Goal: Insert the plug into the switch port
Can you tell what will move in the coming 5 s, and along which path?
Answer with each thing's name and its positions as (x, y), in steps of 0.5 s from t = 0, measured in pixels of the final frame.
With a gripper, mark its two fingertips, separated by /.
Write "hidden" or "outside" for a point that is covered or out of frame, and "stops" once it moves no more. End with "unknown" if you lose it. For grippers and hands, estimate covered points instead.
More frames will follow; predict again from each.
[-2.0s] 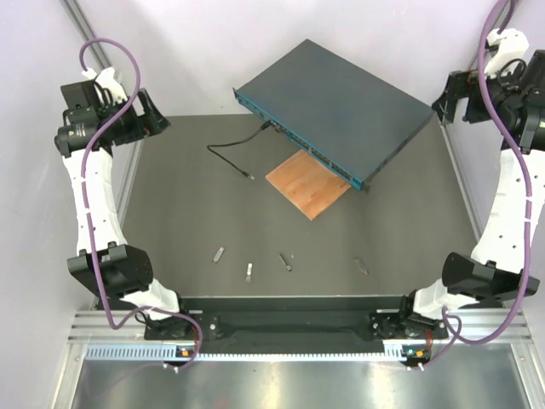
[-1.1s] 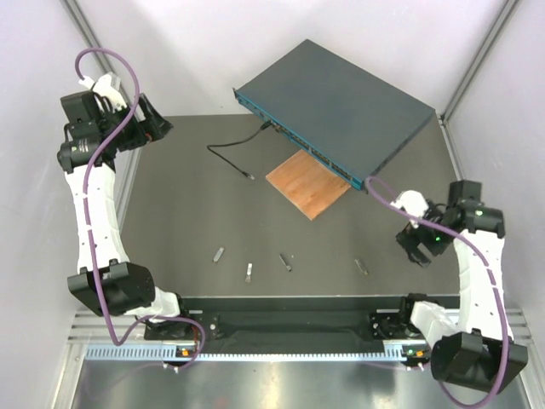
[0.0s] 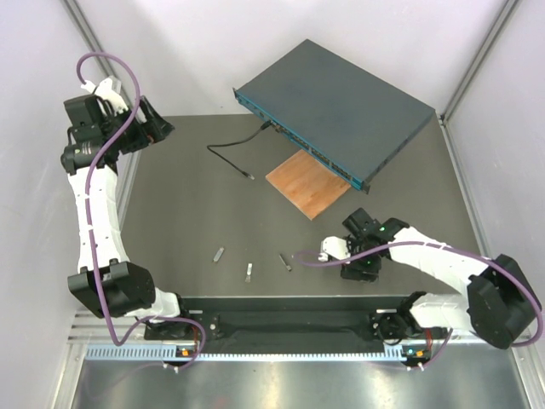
small silver plug module: hidden hidden hidden (281, 218) (270, 231) (263, 242) (253, 245) (251, 248) (253, 250) (259, 228) (265, 202)
robot's left gripper: (147, 138)/(172, 127) (146, 136)/(171, 126) (152, 142)/(176, 132) (164, 151)/(184, 147) (192, 192)/(207, 221) (228, 212)/(227, 236) (245, 238)/(239, 259) (248, 239)/(244, 255) (248, 246)/(247, 249) (253, 227)/(254, 229) (256, 204)/(257, 205)
robot's right gripper: (365, 279)/(365, 260) (358, 276)/(358, 264) (347, 269)/(347, 269) (289, 222)/(289, 222) (267, 236)/(267, 236) (256, 242)/(256, 242) (249, 244)/(249, 244) (248, 247)/(248, 247) (245, 245)/(244, 238) (264, 205)/(265, 184) (269, 210)/(270, 189)

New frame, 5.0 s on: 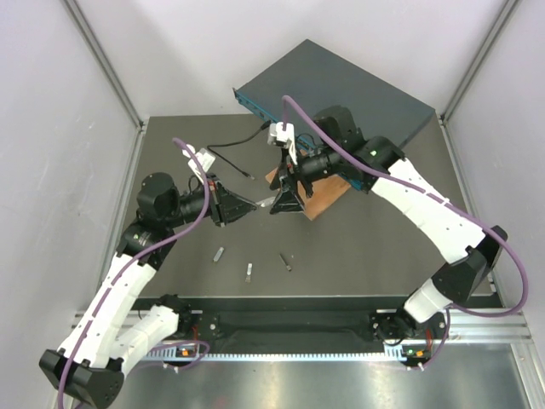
small silver plug module: (265, 202) (264, 200) (260, 204) (251, 209) (243, 212) (242, 213) (239, 214) (240, 211) (247, 191) (261, 157) (269, 143)
robot's left gripper: (256, 204)/(257, 205) (256, 200)/(258, 202) (229, 191)/(242, 215) (232, 205)/(238, 224) (235, 207)/(239, 219) (236, 210)/(239, 220) (238, 212)/(239, 219) (238, 216)/(239, 220) (242, 195)/(244, 198) (261, 160)/(263, 163) (263, 153)/(266, 155)
robot's right gripper: (269, 210)/(270, 189) (267, 203)/(267, 203) (267, 207)/(267, 207) (254, 214)/(254, 214) (248, 217)/(248, 217) (248, 217)/(248, 217) (244, 218)/(244, 218) (242, 211)/(247, 206) (286, 135)/(295, 114) (401, 127)/(423, 128) (394, 154)/(407, 167)

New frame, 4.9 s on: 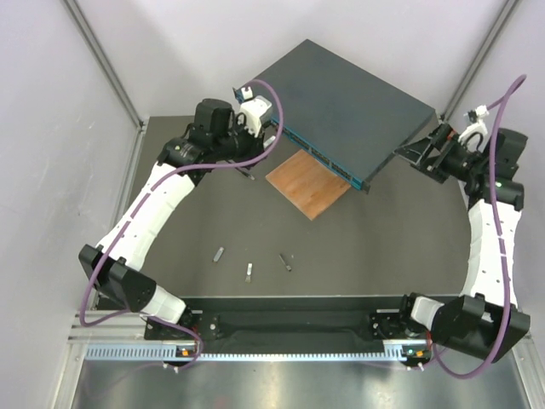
small silver plug module: (268, 142) (270, 144) (278, 141) (278, 135) (278, 132) (278, 131) (278, 131) (278, 131) (279, 130) hidden hidden
robot's left gripper: (263, 153)/(266, 155) (264, 154)/(267, 156) (270, 151)/(273, 153) (270, 145)/(273, 147) (270, 141)/(273, 143) (271, 142)/(274, 144) (272, 143)/(275, 144) (273, 141)/(276, 142) stops
robot's right gripper: (397, 151)/(412, 162) (389, 145)/(396, 157) (386, 146)/(387, 153) stops

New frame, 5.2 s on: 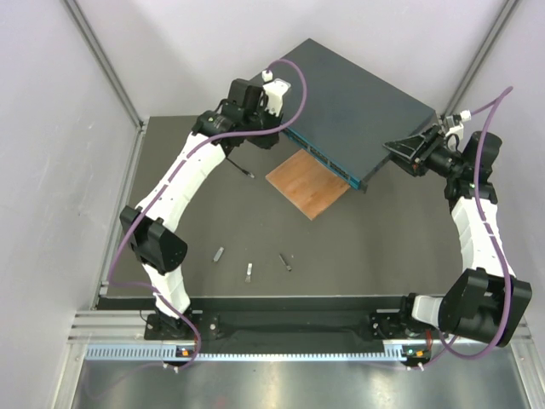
robot's left gripper: (276, 138)/(279, 140) (279, 133)/(284, 136) (275, 136)/(289, 146) (261, 143)/(266, 147) (268, 141)/(268, 141) (277, 131)/(277, 131) (280, 130)/(280, 130) (277, 130)/(280, 131) (227, 167)/(240, 180) (244, 242)/(239, 262) (257, 276)/(242, 285)
robot's right gripper: (384, 146)/(386, 154) (383, 146)/(386, 154) (383, 147)/(386, 154) (383, 146)/(386, 154) (383, 147)/(386, 154) (383, 147)/(385, 154) (383, 147)/(385, 154) (383, 146)/(385, 154) (373, 147)/(382, 157) (373, 152)/(385, 159) (390, 158)/(401, 165)

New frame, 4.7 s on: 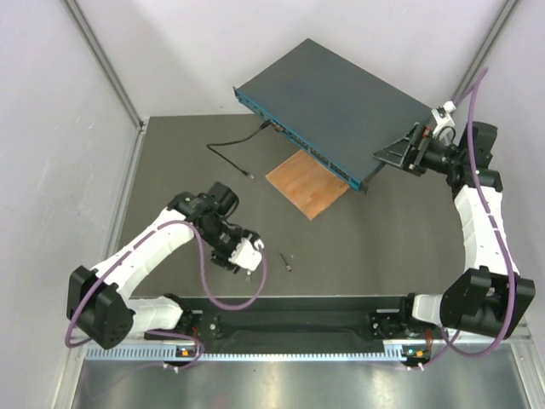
small silver plug module: (249, 272) hidden hidden hidden hidden (250, 153) (251, 154) (252, 154) (265, 165) (277, 203) (276, 226)
robot's left gripper: (251, 252)/(239, 269) (258, 278)/(243, 285) (254, 277)/(244, 281) (252, 281)/(249, 282) (285, 207)/(286, 210) (244, 145)/(247, 144) (247, 145)/(249, 143) (249, 149)/(251, 147) (228, 151)/(243, 143) (237, 166)/(247, 192) (262, 219)/(258, 238)
robot's right gripper: (376, 154)/(389, 161) (395, 159)/(405, 167) (396, 160)/(405, 168) (403, 149)/(416, 152) (381, 140)/(401, 130) (298, 172)/(310, 153) (252, 175)/(264, 158) (252, 162)/(259, 155) (266, 165)/(266, 165) (285, 214)/(285, 214) (284, 231)/(284, 231)

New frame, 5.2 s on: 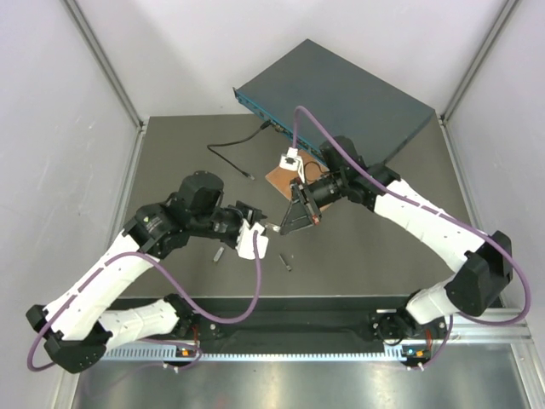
small silver plug module: (272, 227) (272, 218) (272, 210) (273, 200) (285, 172) (272, 169) (275, 157) (280, 140) (282, 135) hidden (283, 134)
robot's left gripper: (266, 218)/(262, 236) (267, 223)/(266, 228) (266, 226)/(266, 231) (266, 203)/(269, 206) (278, 177)/(281, 180) (264, 174)/(267, 177) (270, 165)/(273, 167) (273, 145)/(276, 148) stops
robot's right gripper: (279, 232)/(279, 232) (274, 232)/(274, 232) (271, 218)/(274, 204) (334, 142)/(350, 131) (393, 157)/(413, 164) (384, 157)/(395, 167) (383, 147)/(388, 155) stops

